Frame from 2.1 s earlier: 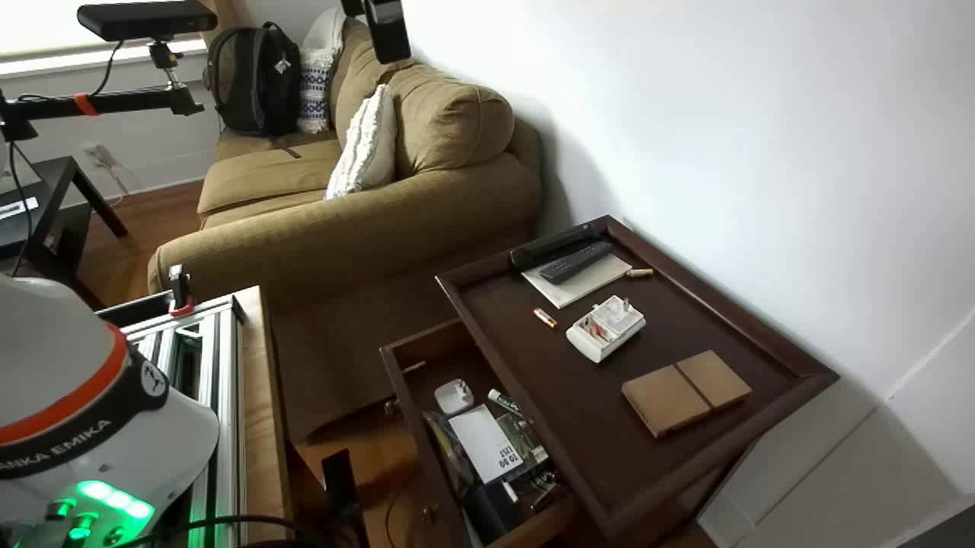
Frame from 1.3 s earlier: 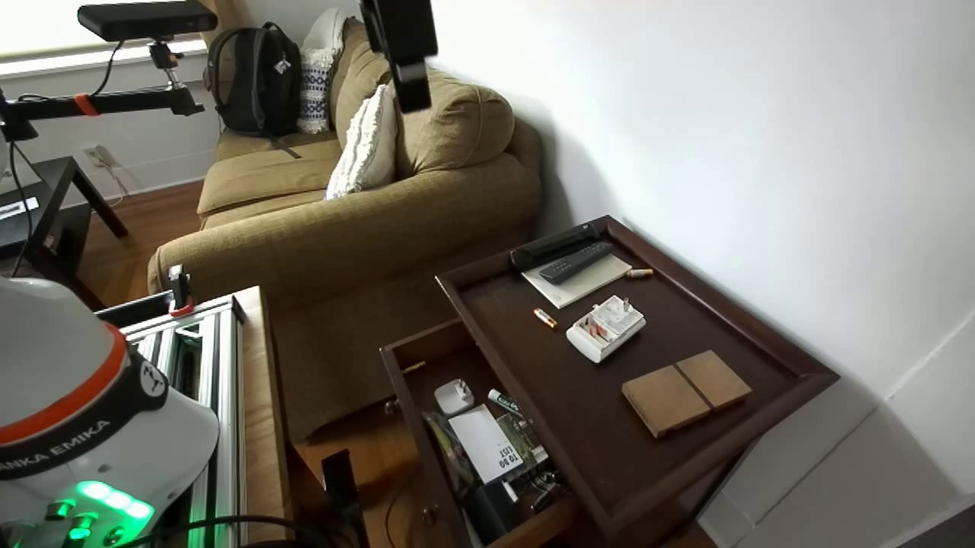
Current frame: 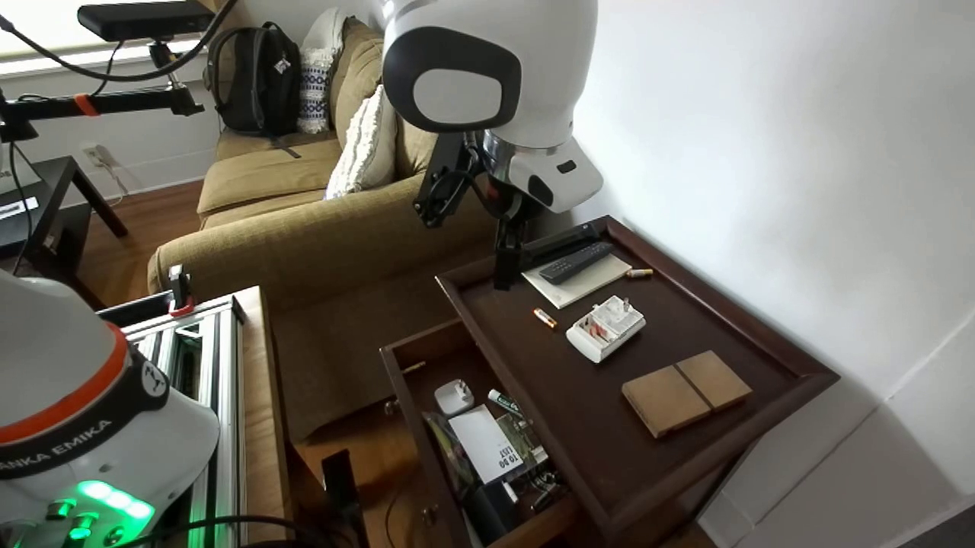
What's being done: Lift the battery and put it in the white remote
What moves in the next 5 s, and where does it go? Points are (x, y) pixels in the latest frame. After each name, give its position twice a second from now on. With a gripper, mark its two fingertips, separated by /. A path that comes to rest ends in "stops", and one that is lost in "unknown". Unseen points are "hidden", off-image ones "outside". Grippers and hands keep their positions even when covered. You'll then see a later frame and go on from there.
orange and silver battery: (545, 318) (545, 318) (545, 318) (545, 318) (545, 318) (546, 318) (550, 316) (557, 307) (566, 285) (571, 278) (569, 286)
gripper: (503, 287)/(507, 243) (505, 288)/(510, 243) (505, 304)/(515, 262) (524, 320)/(532, 282) (533, 327)/(539, 299) (537, 332)/(543, 302) (540, 326)/(542, 318) (552, 311)/(553, 304) (557, 267)/(561, 260) (558, 285)/(564, 278) (559, 287)/(565, 281)

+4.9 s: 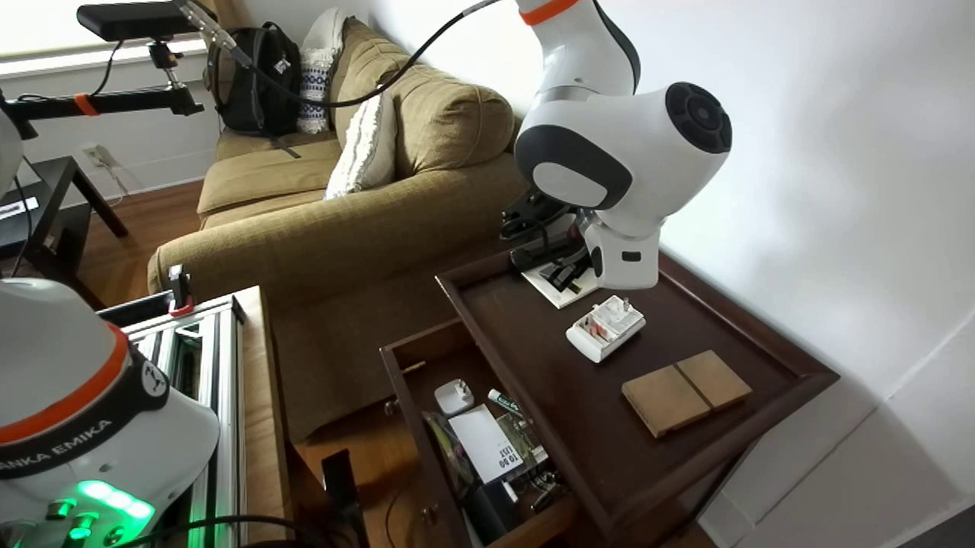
orange and silver battery: (570, 283) (569, 293) (576, 306) (581, 308) (584, 311) (585, 313) (587, 318) (589, 320) (590, 321) (591, 322) (590, 329)
gripper: (559, 285)/(564, 279) (557, 294)/(564, 288) (562, 307)/(569, 302) (568, 306)/(575, 302) (573, 310)/(580, 306) (573, 311)/(581, 308) (573, 317)/(581, 314) (575, 319)/(583, 316) (579, 319)/(586, 316) (576, 318)/(583, 315) (579, 329)/(586, 325)

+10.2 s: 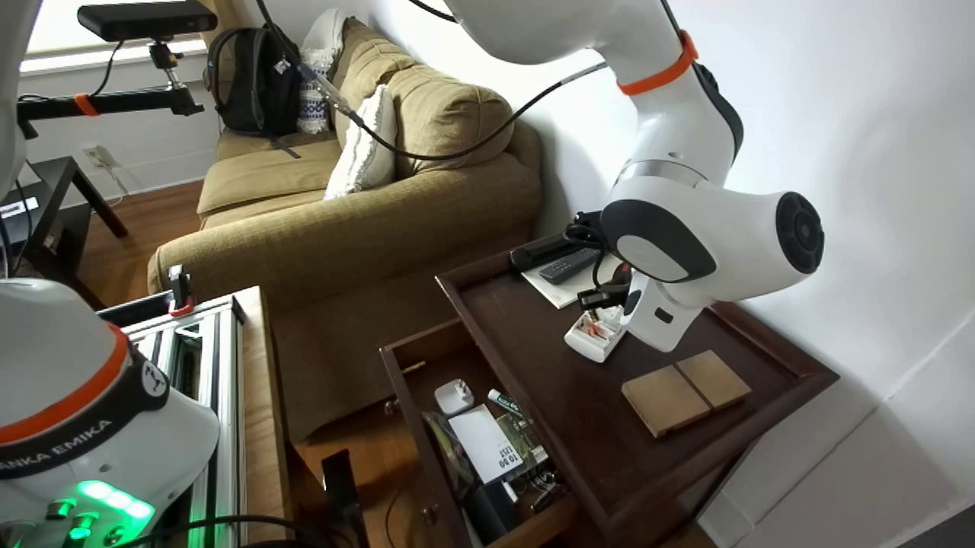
orange and silver battery: (593, 312) (589, 315) (588, 316) (589, 320) (594, 319) (593, 327) stops
gripper: (583, 306)/(591, 304) (578, 311)/(585, 309) (576, 312)/(583, 310) (577, 318)/(584, 315) (583, 315)/(590, 312) (583, 326)/(589, 322) (582, 335)/(588, 331) (586, 333)/(591, 328) stops

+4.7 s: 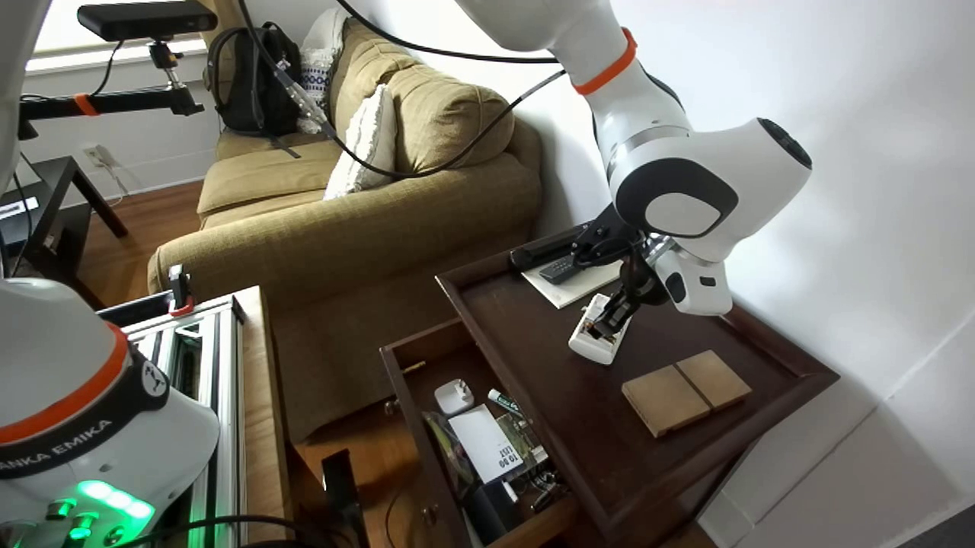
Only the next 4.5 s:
gripper: (594, 336)/(597, 330) (587, 333)/(590, 327) (586, 335)/(590, 329) (585, 345)/(597, 324) (588, 346)/(603, 317) (601, 337)/(618, 303) (606, 313)/(622, 279) (619, 299)/(629, 263) (615, 276)/(629, 237) (598, 273)/(622, 234)

